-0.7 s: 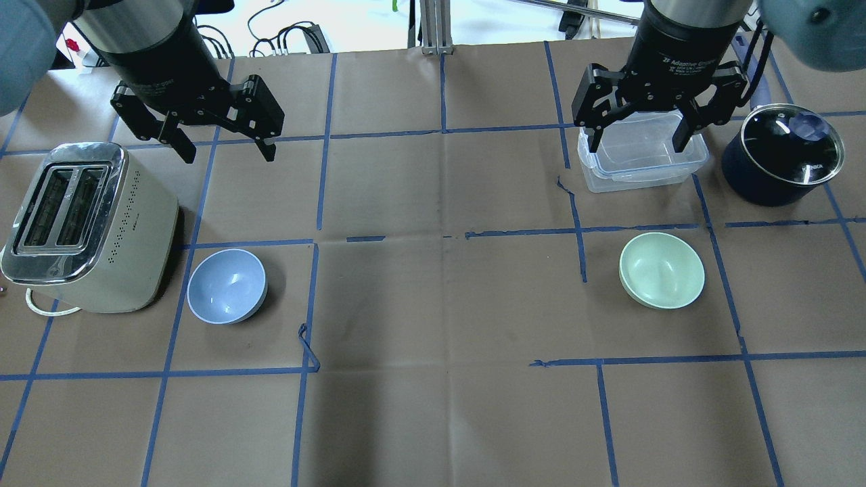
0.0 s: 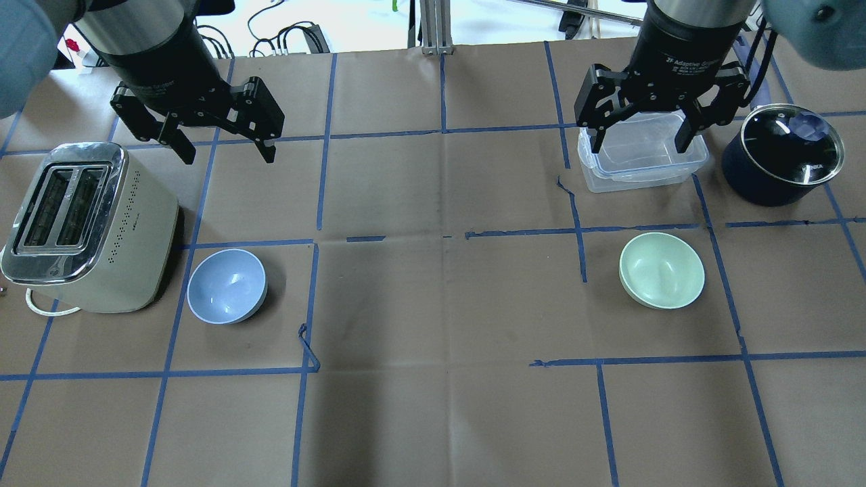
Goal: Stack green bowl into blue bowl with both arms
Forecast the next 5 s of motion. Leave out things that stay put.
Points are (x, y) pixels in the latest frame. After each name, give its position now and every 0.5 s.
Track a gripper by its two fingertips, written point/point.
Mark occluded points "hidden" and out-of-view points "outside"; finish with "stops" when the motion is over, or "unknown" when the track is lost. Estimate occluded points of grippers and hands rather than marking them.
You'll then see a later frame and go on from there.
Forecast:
blue bowl: (227, 285) (227, 285) (227, 285) (227, 285) (227, 285) (227, 285) (228, 284) (247, 261) (271, 235) (360, 197) (430, 215)
robot's left gripper: (196, 159)/(269, 157) (196, 159)/(269, 158) (192, 162)/(265, 160) (204, 214)/(268, 207) (236, 270)/(289, 267) (246, 286)/(291, 287) (261, 283)/(274, 284) (269, 276)/(271, 276) (309, 229)/(312, 229) (402, 186)/(404, 186) (463, 217)/(466, 217)
robot's right gripper: (596, 148)/(674, 148) (597, 151)/(675, 151) (598, 160)/(675, 161) (664, 187)/(740, 188) (753, 204)/(826, 203) (758, 226)/(826, 224) (721, 249)/(782, 249) (694, 261)/(749, 261) (676, 273)/(728, 272) (679, 276)/(715, 276) (699, 266)/(704, 266)

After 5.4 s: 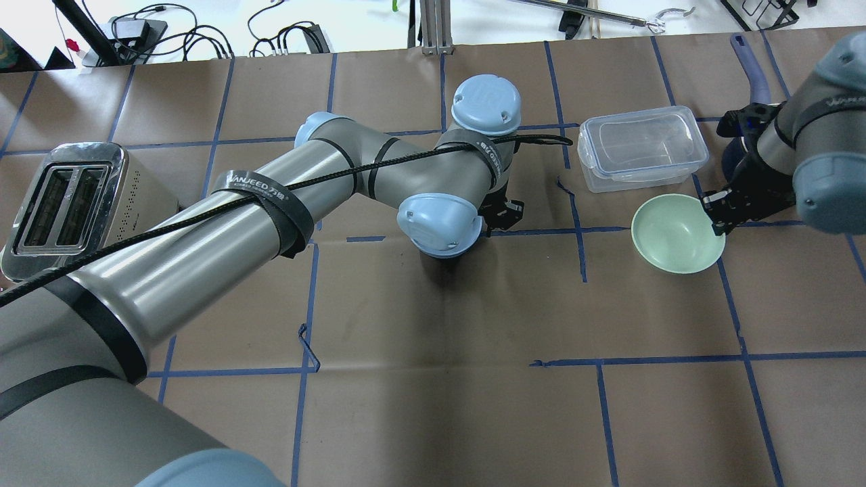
green bowl: (678, 233) (719, 185) (693, 163) (567, 165) (477, 182) (435, 202) (433, 210) (442, 214) stops
robot's left gripper: (466, 226)/(486, 229) (435, 193)/(489, 200) (321, 181)/(385, 187) (237, 173)/(305, 175) (228, 171)/(296, 173) stops
robot's right gripper: (717, 231)/(719, 231) (766, 181)/(769, 180) (750, 157)/(753, 157) (612, 159)/(615, 159) (488, 189)/(491, 190) (465, 208)/(467, 208) (478, 208)/(481, 208) (480, 212)/(482, 212) (468, 197)/(497, 200) (501, 156)/(563, 157) (576, 172)/(649, 168)

